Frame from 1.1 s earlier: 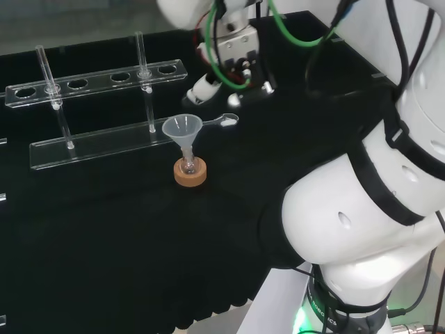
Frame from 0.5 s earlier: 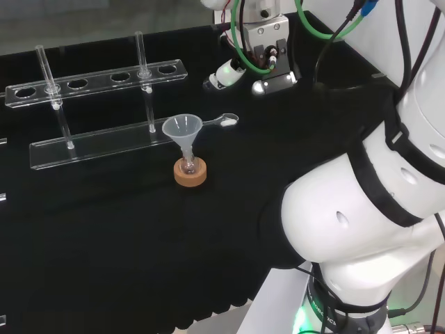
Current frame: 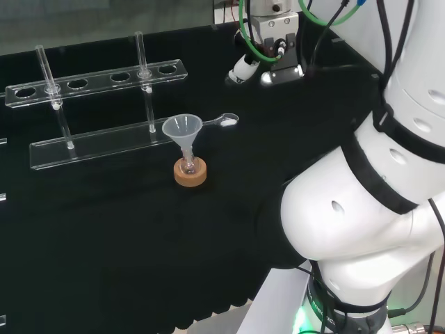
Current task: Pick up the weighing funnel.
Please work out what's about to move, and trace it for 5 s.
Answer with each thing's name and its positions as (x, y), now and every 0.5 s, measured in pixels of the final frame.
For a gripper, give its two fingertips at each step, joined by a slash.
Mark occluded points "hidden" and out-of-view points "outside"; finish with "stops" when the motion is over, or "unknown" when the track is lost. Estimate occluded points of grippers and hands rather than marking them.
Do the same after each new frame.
robot gripper: (229, 81)/(264, 83) (242, 85)/(270, 83) (241, 102)/(267, 97) (236, 114)/(260, 108) (233, 120)/(255, 112) (230, 125)/(251, 116) stops

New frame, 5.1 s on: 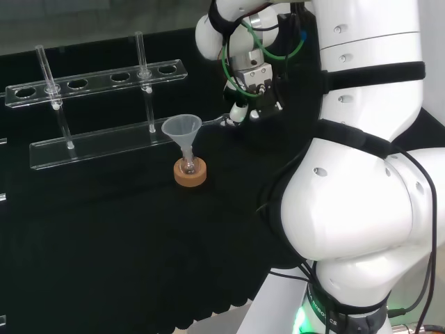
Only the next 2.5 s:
glass weighing funnel with white powder: (221, 121) (221, 121) (222, 120) (222, 119) (225, 115) (228, 107)
robot gripper: (233, 125)/(252, 118) (231, 126)/(249, 119) (230, 127)/(248, 120) (228, 128)/(246, 121) (232, 124)/(249, 118) (236, 115)/(254, 110)

